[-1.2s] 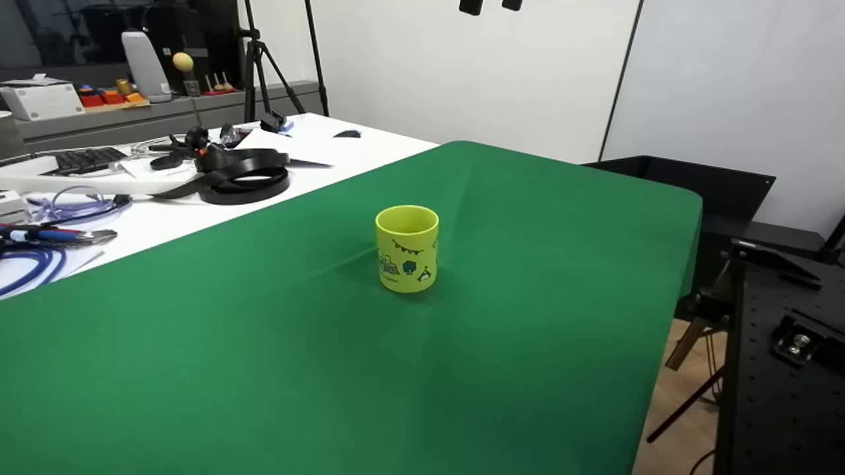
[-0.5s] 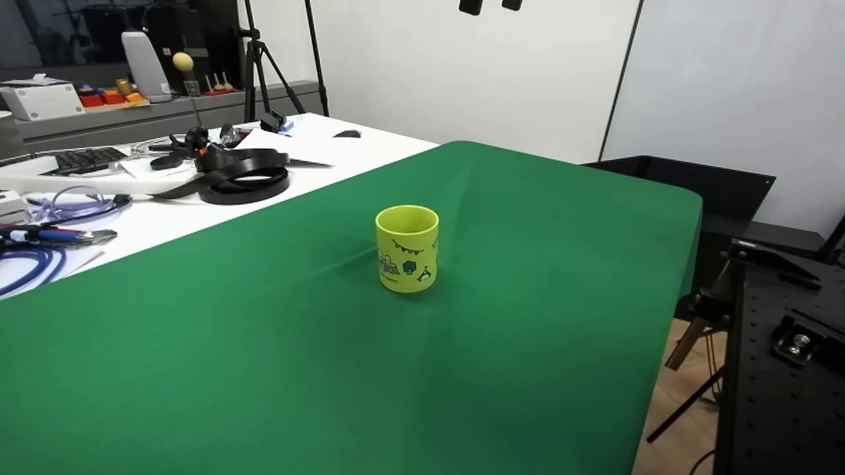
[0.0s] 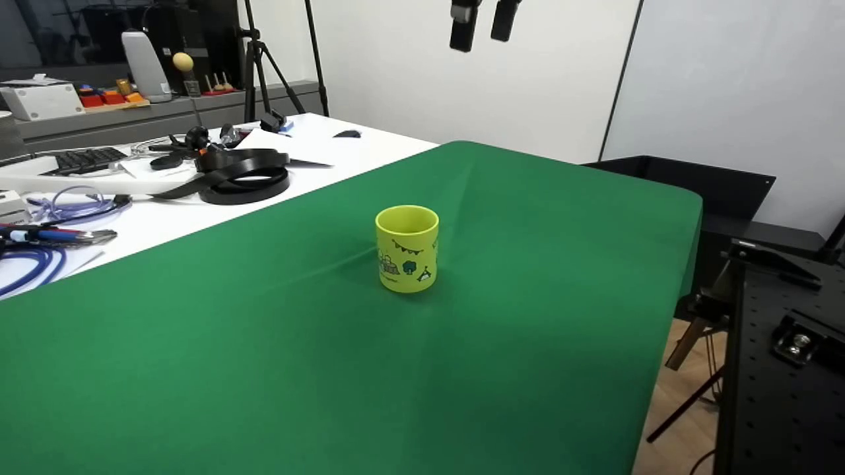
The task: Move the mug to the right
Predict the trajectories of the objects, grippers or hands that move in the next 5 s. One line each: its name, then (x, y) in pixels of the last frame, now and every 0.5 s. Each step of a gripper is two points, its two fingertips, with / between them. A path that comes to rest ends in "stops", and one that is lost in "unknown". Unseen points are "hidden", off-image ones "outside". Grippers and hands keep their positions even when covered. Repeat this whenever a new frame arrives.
lime green printed mug: (407, 248) (407, 248) (407, 248) (407, 248) (407, 248) (407, 248) (417, 240) (437, 224) (459, 211) (489, 211) (492, 219)
black robot gripper: (459, 50)/(499, 40) (444, 107)/(482, 90) (428, 163)/(464, 139) (415, 211)/(448, 183) (409, 221)/(435, 198) (404, 231)/(423, 214) (417, 227)/(431, 215) (445, 209)/(456, 201) (475, 194)/(483, 190) (504, 198)/(512, 195) (507, 208)/(518, 206)

